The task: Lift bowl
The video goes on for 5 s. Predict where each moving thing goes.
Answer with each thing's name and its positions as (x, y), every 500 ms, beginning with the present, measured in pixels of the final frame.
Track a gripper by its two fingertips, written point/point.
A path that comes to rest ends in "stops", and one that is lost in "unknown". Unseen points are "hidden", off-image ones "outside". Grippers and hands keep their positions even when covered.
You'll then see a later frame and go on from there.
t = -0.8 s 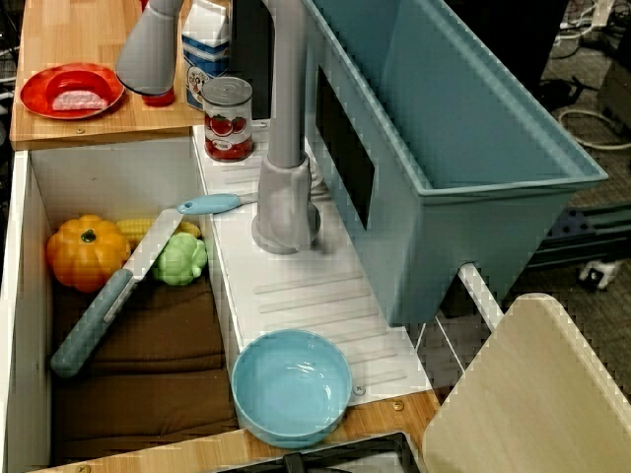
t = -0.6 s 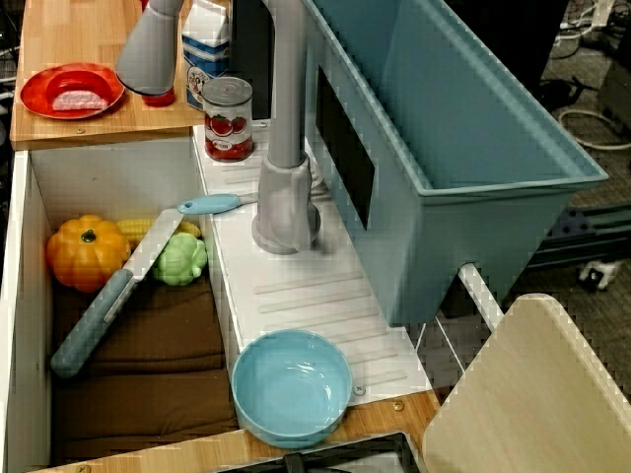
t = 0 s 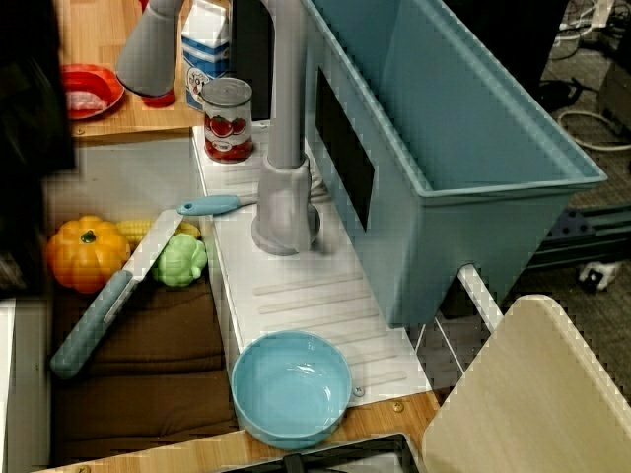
black robot gripper: (18, 296)/(5, 266) (116, 343)/(108, 303) (166, 342)/(146, 301) (220, 347)/(187, 299) (255, 352)/(213, 303) (257, 358)/(212, 316) (252, 366)/(205, 327) (252, 367)/(204, 331) (256, 370)/(207, 337) (262, 379)/(211, 346) (267, 394)/(217, 362)

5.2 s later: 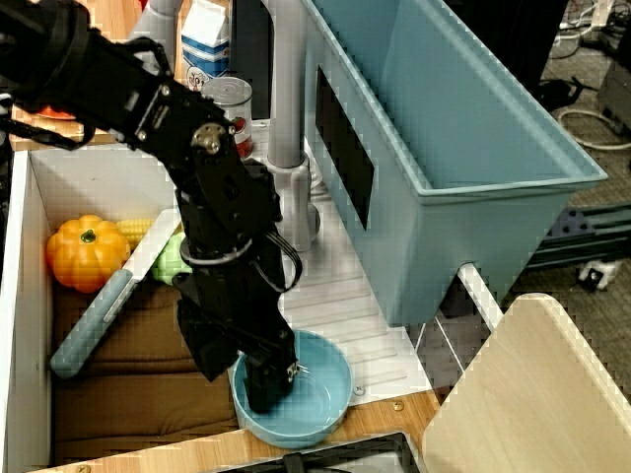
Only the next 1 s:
light blue bowl: (293, 388) (282, 392) (262, 388)
black robot gripper: (267, 406)/(219, 374) (250, 402)/(225, 381) (230, 386)/(214, 369)

